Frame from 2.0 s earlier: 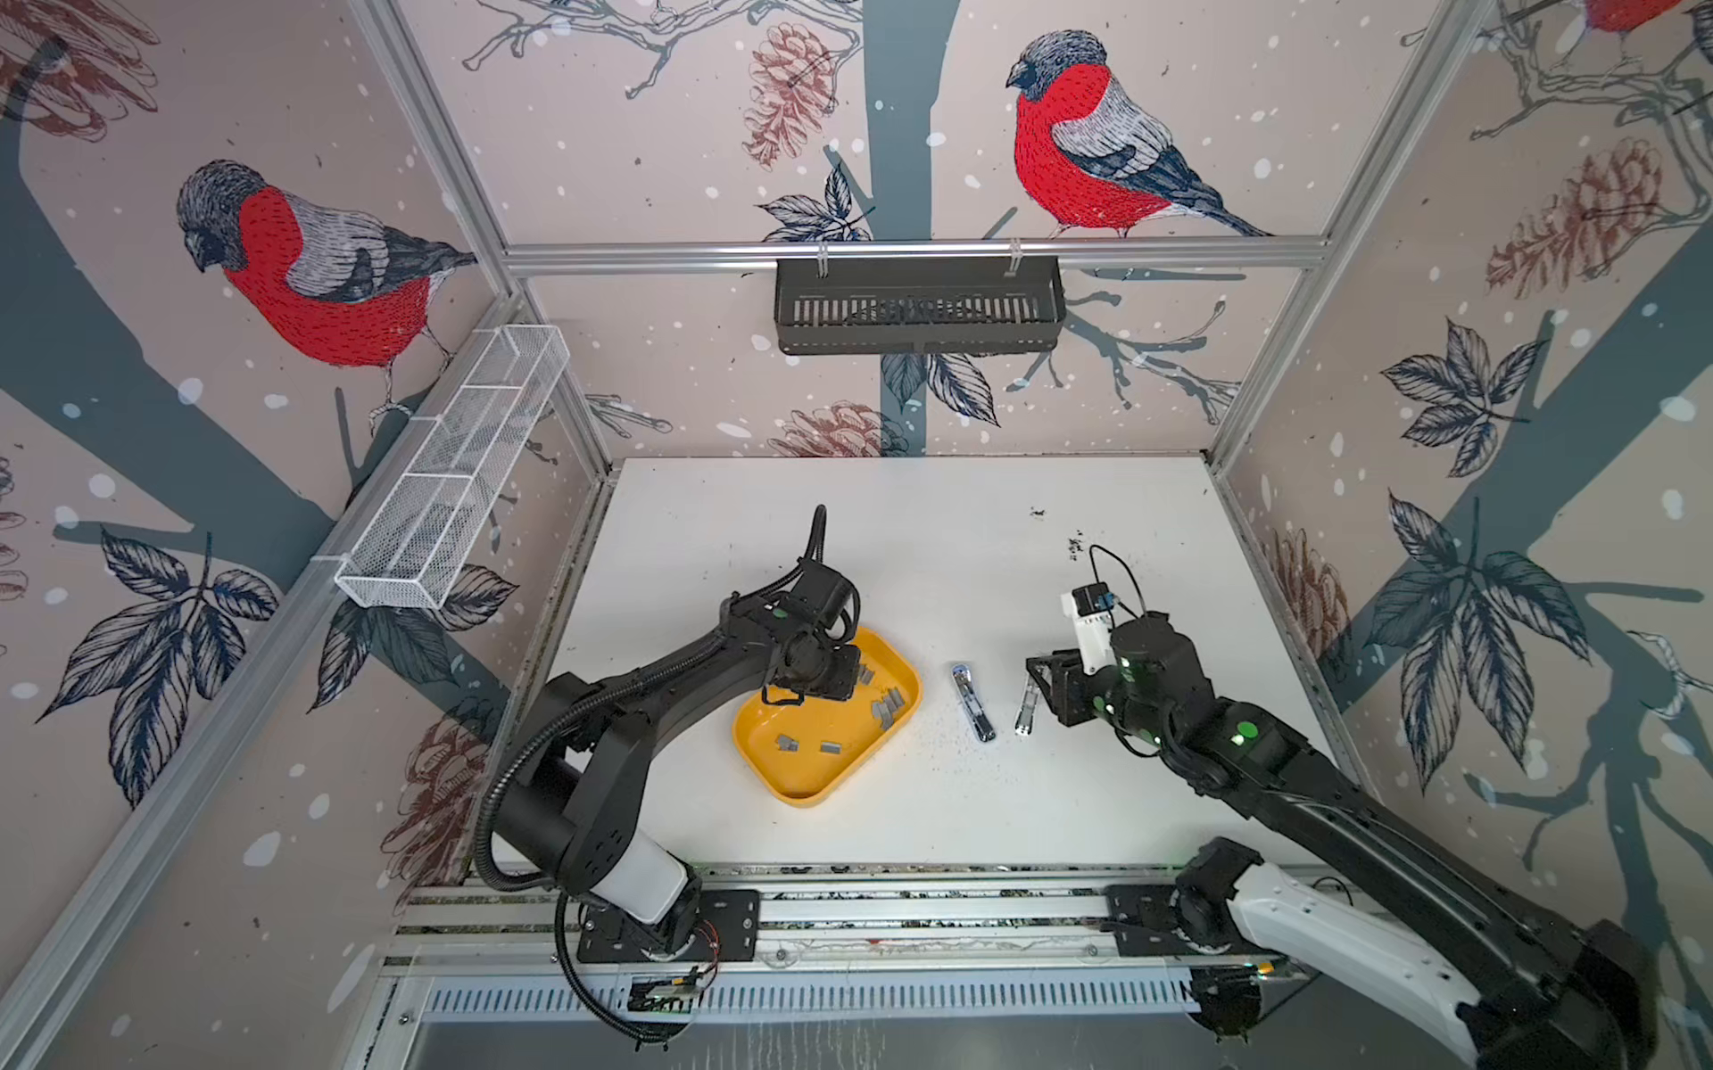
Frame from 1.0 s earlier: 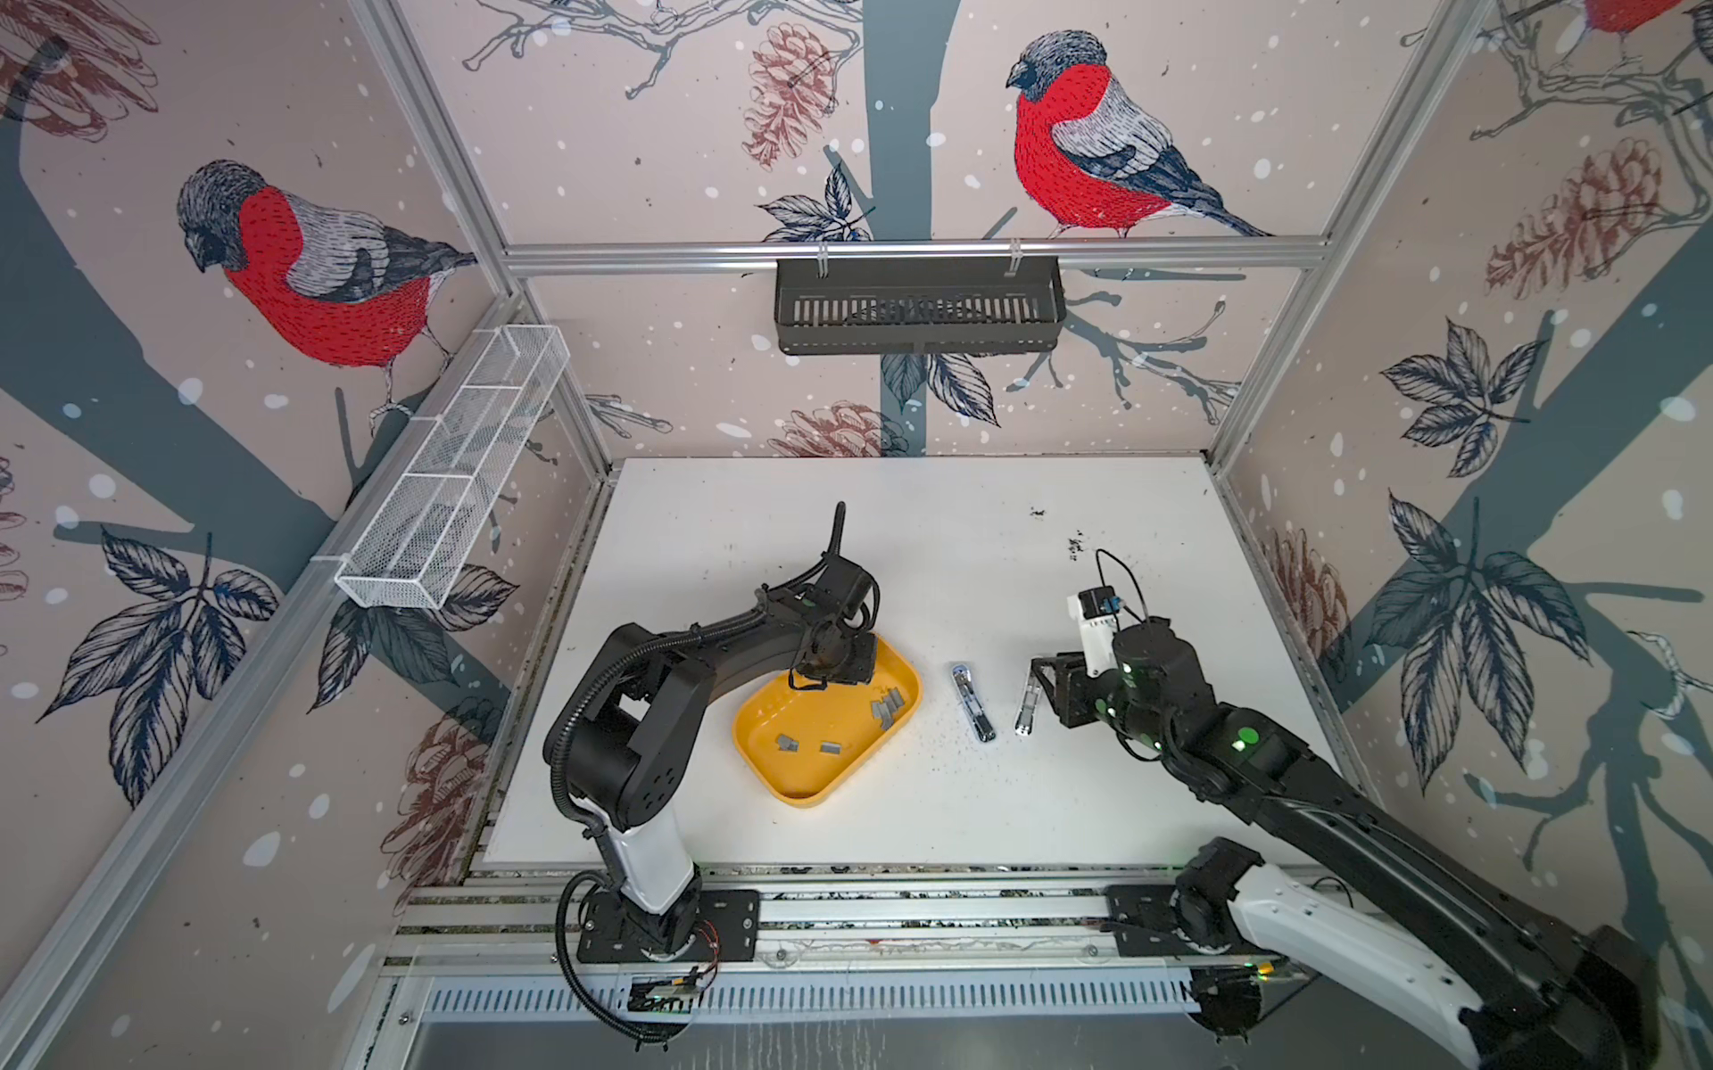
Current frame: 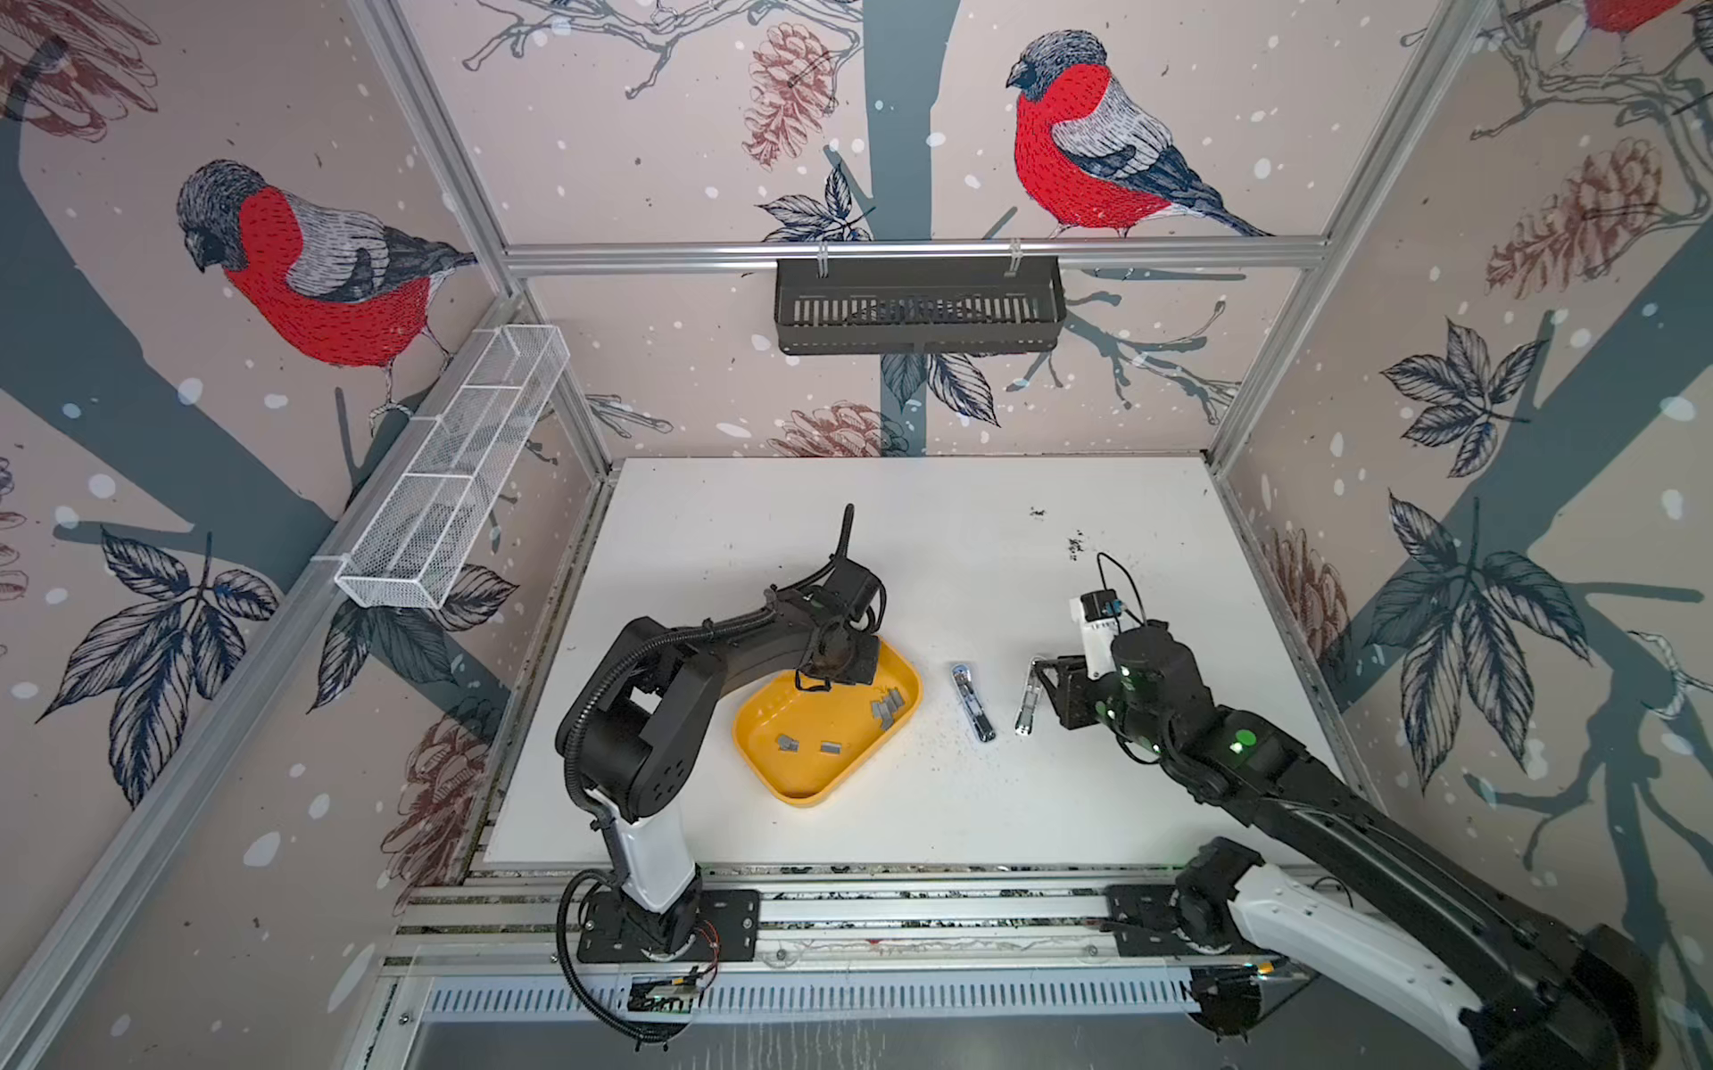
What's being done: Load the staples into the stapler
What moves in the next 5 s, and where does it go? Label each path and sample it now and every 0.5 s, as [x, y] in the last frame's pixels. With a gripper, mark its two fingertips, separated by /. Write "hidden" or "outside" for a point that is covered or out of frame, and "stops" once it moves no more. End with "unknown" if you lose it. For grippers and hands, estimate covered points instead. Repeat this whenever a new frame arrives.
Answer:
small silver staple strip: hidden hidden [921, 629] [937, 606] [966, 574] [980, 564] stops
robot's left gripper: [854, 671]/[857, 671] [854, 665]/[856, 665] [903, 626]/[905, 627] [936, 613]/[937, 614] [969, 574]/[969, 574] [980, 560]/[980, 560] stops
robot's right gripper: [1036, 666]/[1056, 662] [1038, 663]/[1056, 660] [1020, 645]/[1037, 643] [1001, 620]/[1010, 617] [1011, 565]/[1011, 560] [1001, 547]/[999, 544] [991, 542]/[989, 539] stops

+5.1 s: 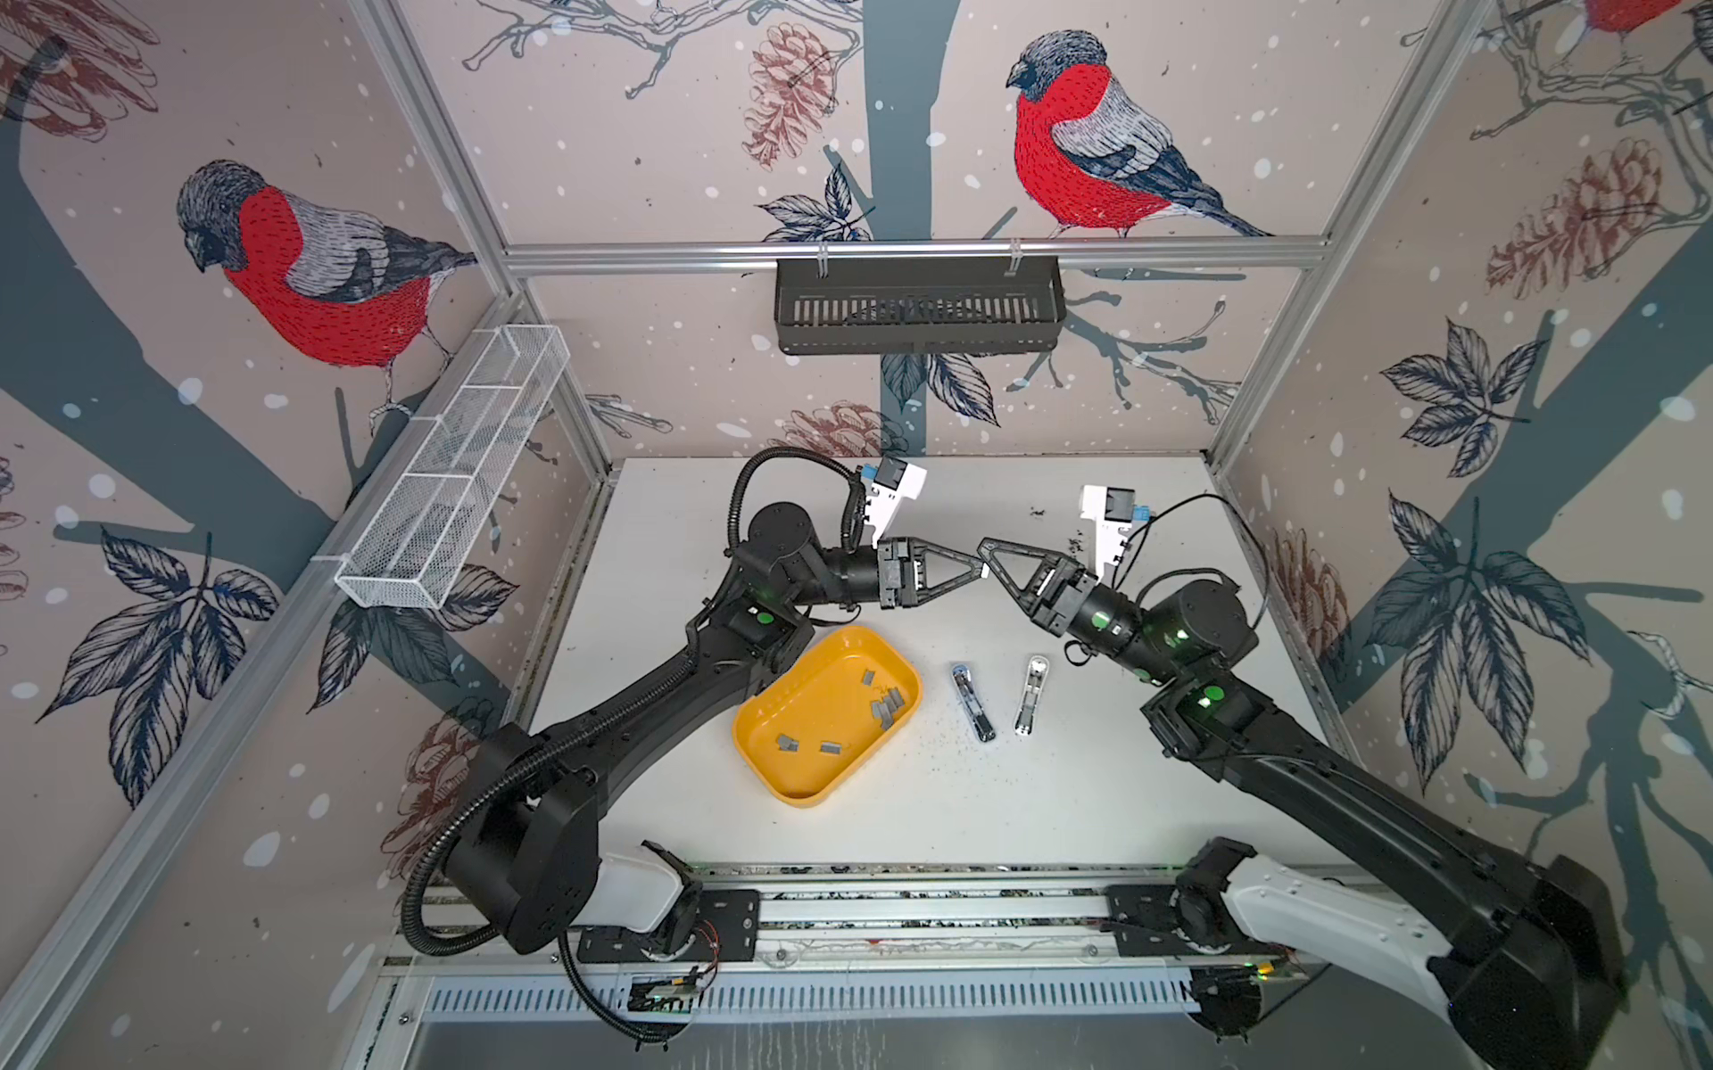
robot's left gripper: [985, 566]/[985, 566] [969, 560]/[971, 560] [907, 586]/[942, 607] [894, 603]/[927, 643] stops
robot's right gripper: [982, 545]/[982, 544] [993, 544]/[993, 544] [976, 589]/[980, 588] [972, 671]/[980, 668] [973, 696]/[981, 693] [970, 705]/[977, 702] stops

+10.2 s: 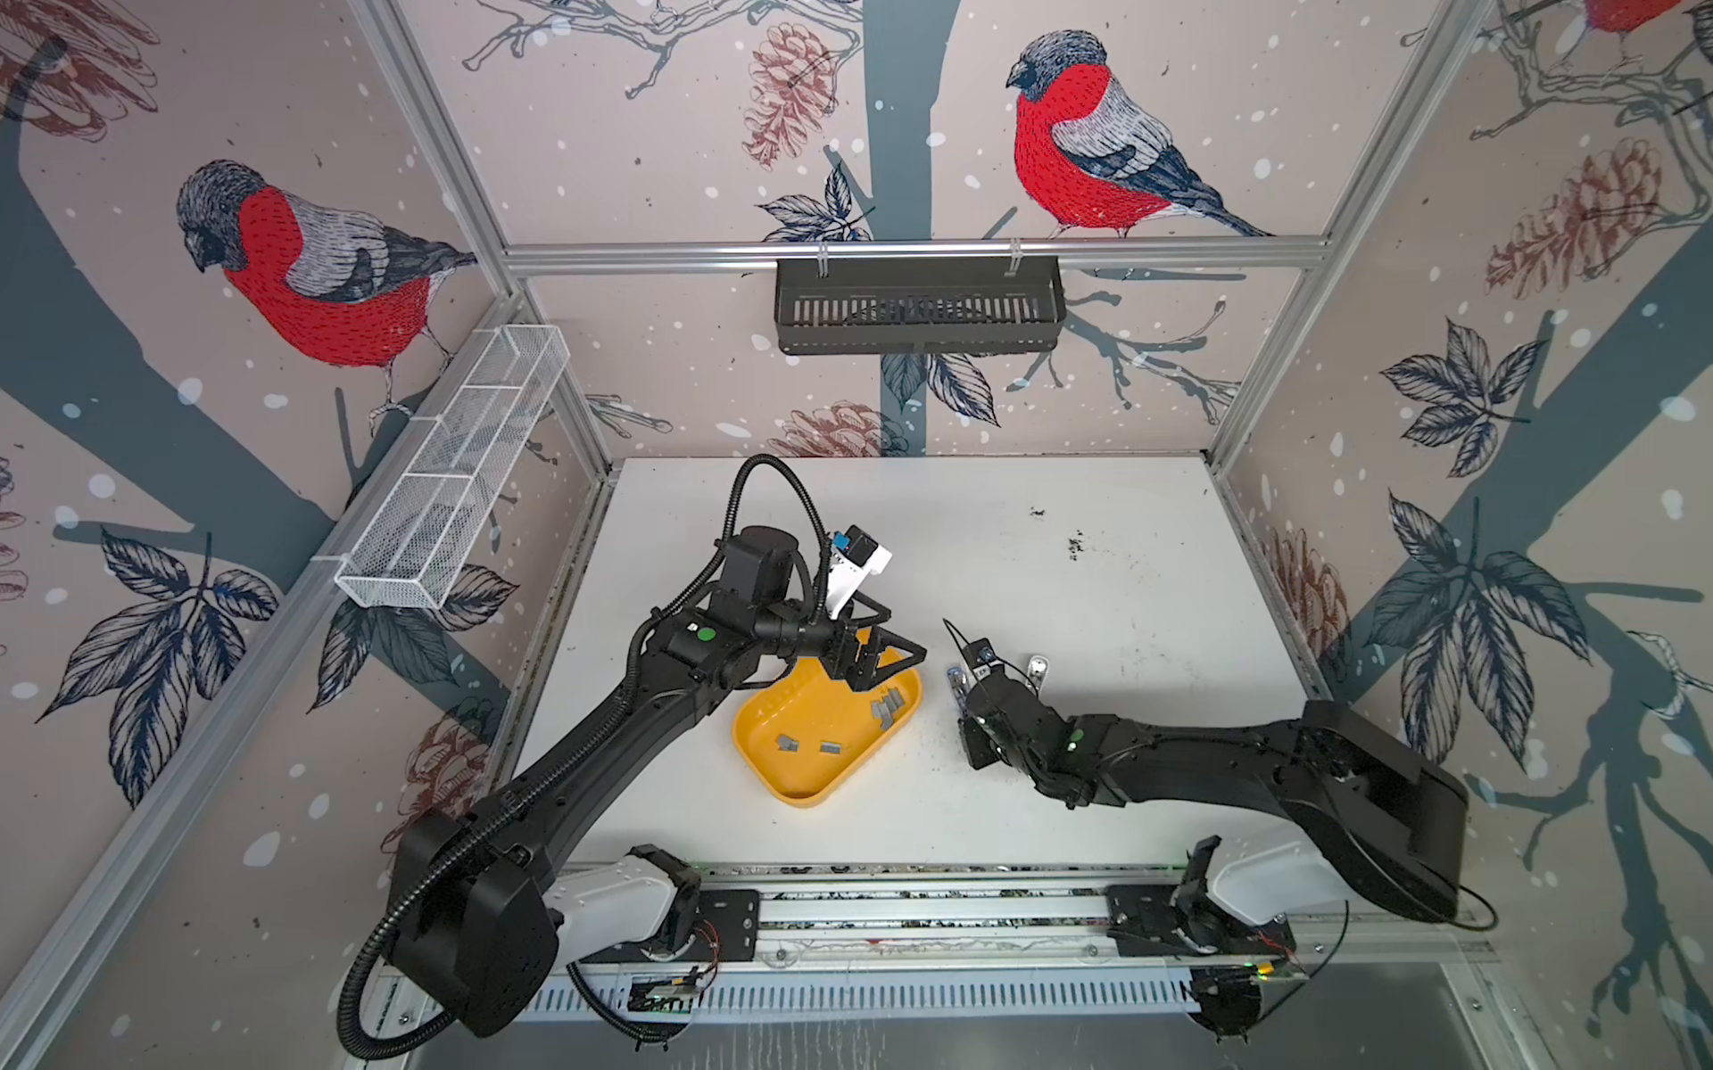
robot's left gripper: [890, 615]/[923, 653] [890, 615]/[923, 653] [890, 615]/[923, 653] [890, 615]/[923, 653] [890, 616]/[923, 653] [924, 586]/[961, 626] [954, 531]/[992, 566] [946, 546]/[985, 582] stops
robot's right gripper: [964, 712]/[972, 709] [964, 714]/[972, 711] [963, 715]/[974, 710] [961, 713]/[974, 707] [981, 702]/[999, 697] [1015, 717]/[1047, 715] [1012, 729]/[1051, 726] [1016, 729]/[1052, 725] [1035, 726]/[1063, 725] [1036, 722]/[1057, 721] [1023, 720]/[1039, 719]

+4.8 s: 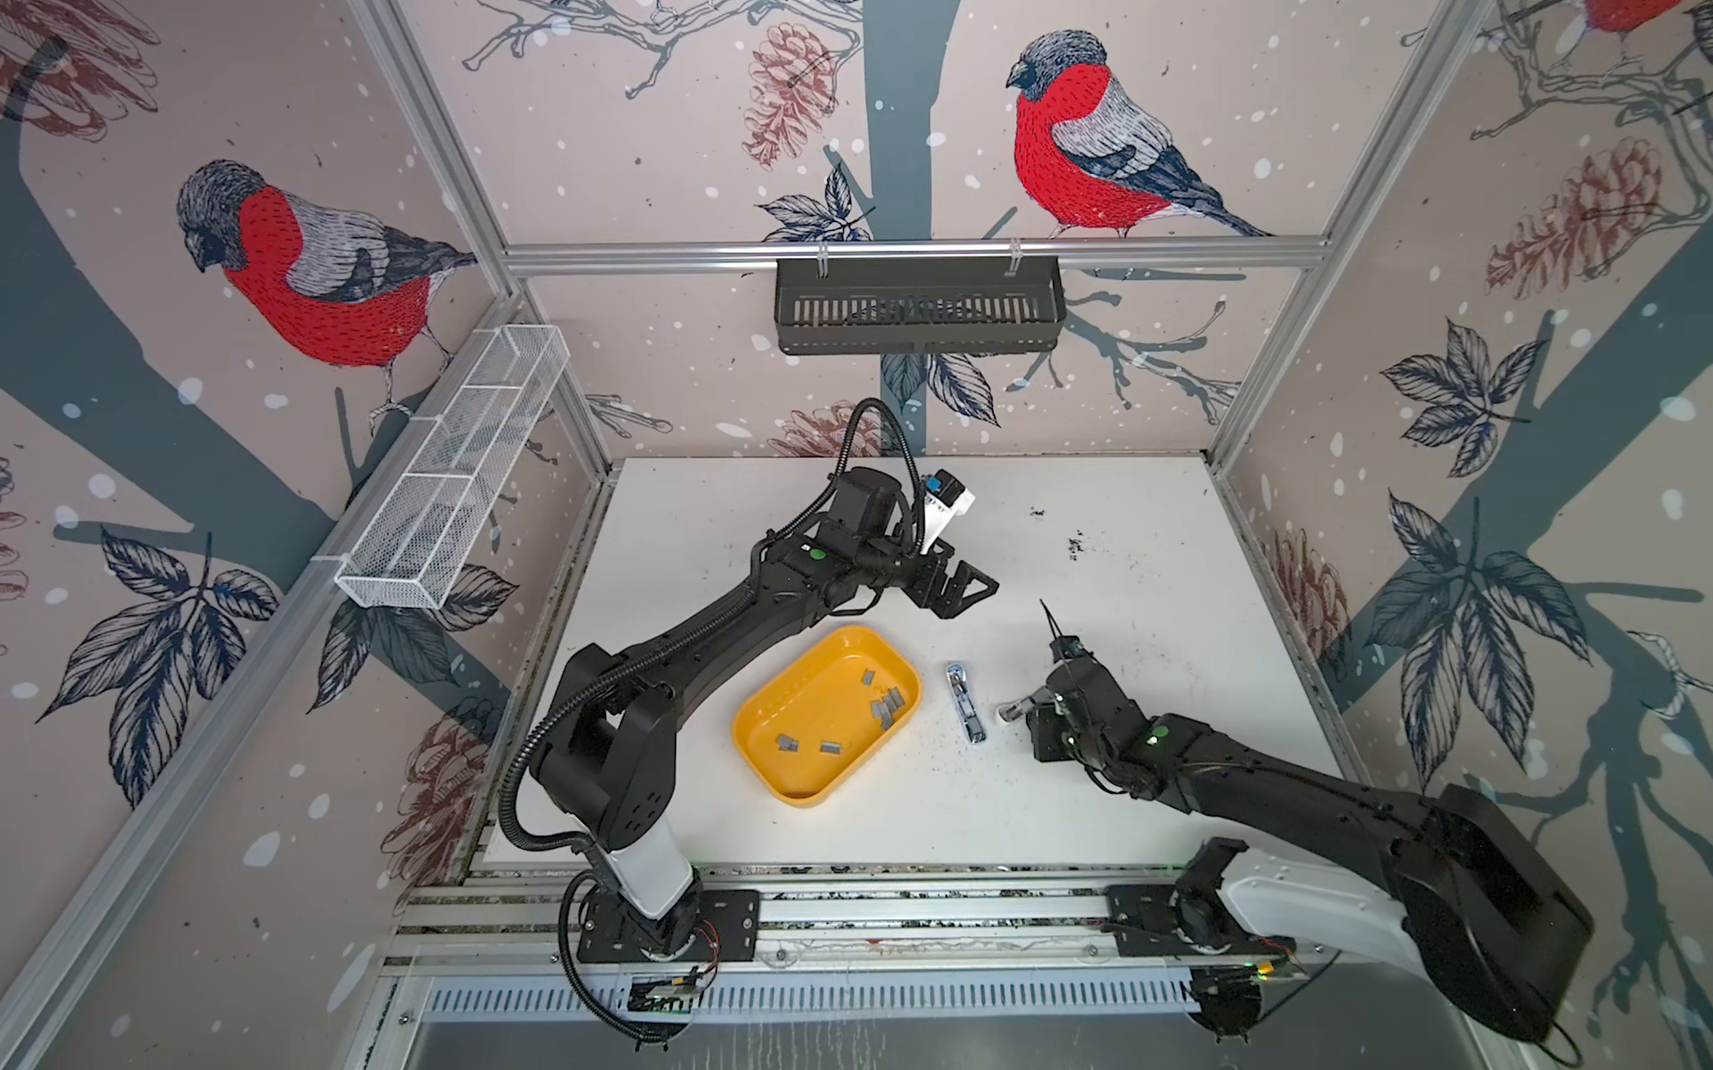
robot's left gripper: [955, 553]/[996, 587] [954, 555]/[995, 589] [958, 559]/[998, 592] [955, 557]/[995, 593] [955, 557]/[995, 593] [961, 560]/[1001, 594] [973, 592]/[1021, 618] [976, 593]/[1021, 621] [979, 593]/[1023, 623] [981, 590]/[1024, 621] [954, 628]/[1000, 643]
robot's right gripper: [1027, 719]/[1046, 718] [1019, 720]/[1035, 719] [1019, 715]/[1033, 714] [1007, 728]/[1021, 727] [997, 718]/[1010, 717] [1006, 698]/[1019, 698] [1057, 700]/[1067, 702] [1057, 700]/[1065, 702] [1050, 697]/[1057, 698] stops

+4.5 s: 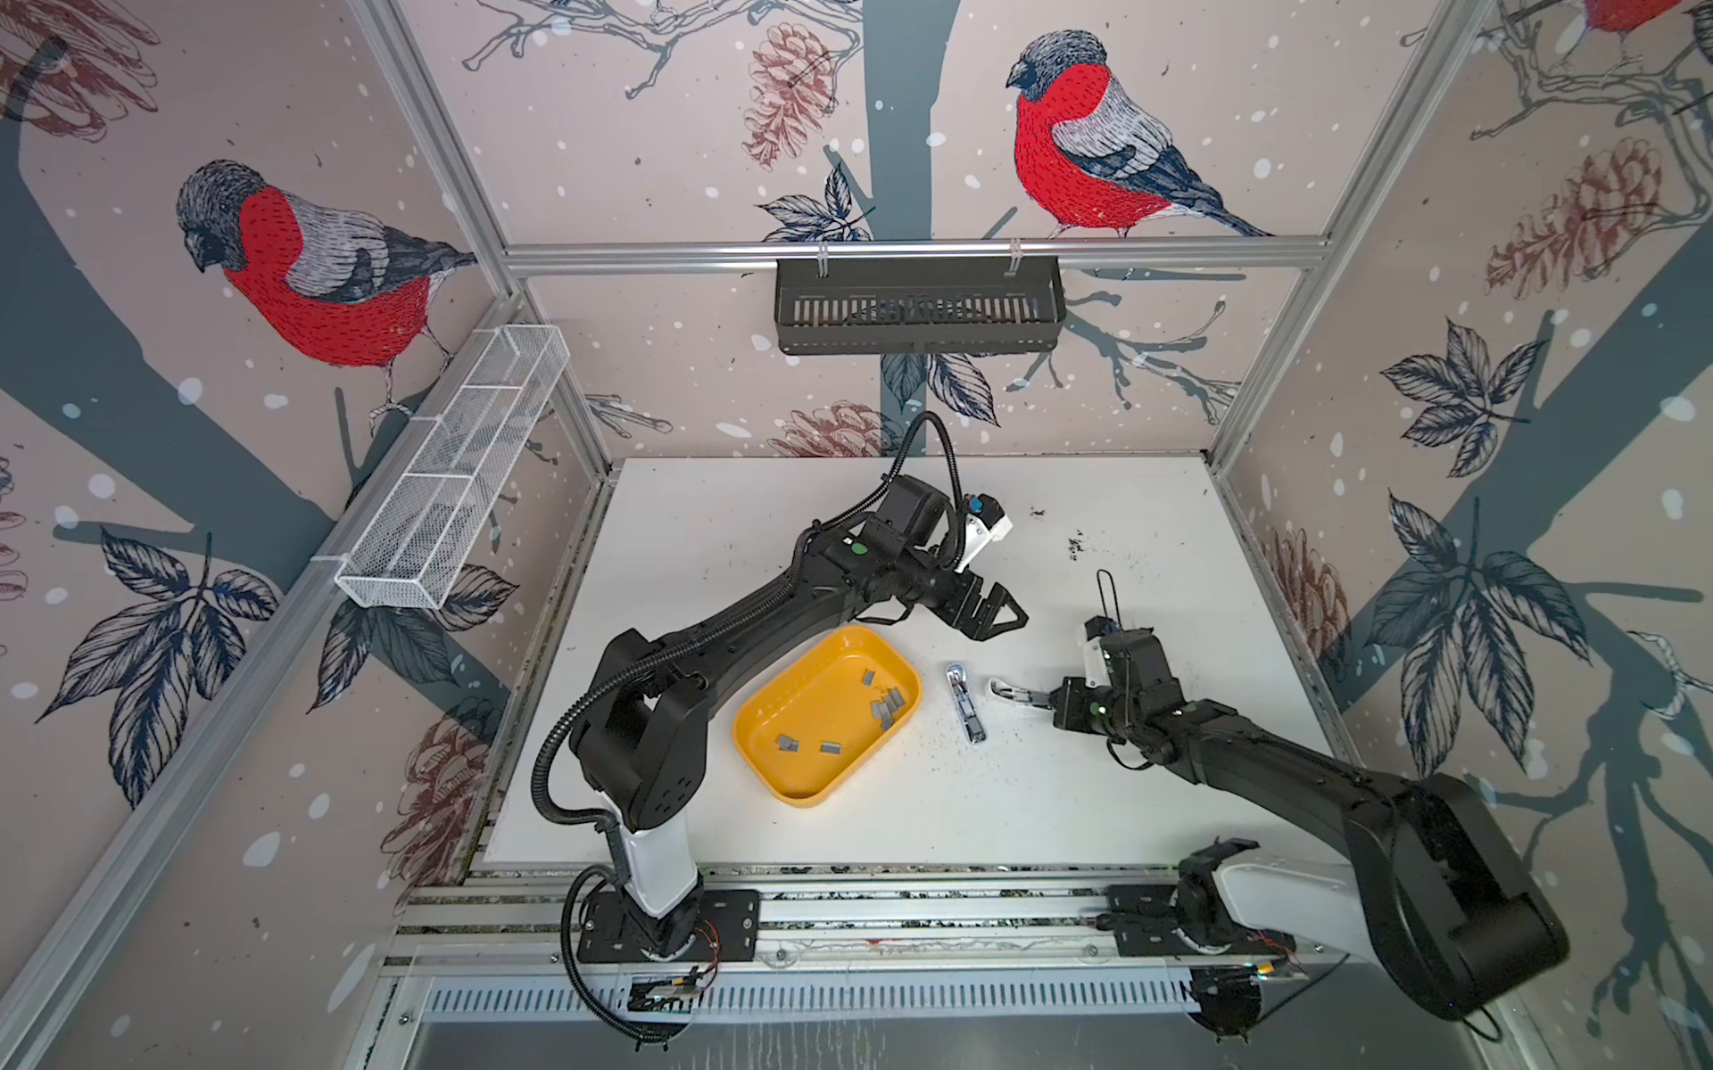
robot's left gripper: [981, 590]/[1024, 621] [952, 633]/[999, 647] [968, 678]/[1019, 680] [972, 689]/[1021, 687] [976, 699]/[1020, 697] [1000, 694]/[1034, 695] [1010, 697]/[1035, 697] [1024, 698]/[1035, 698] [1023, 695]/[1032, 696] [1021, 694]/[1030, 695] [1007, 685]/[1033, 700]

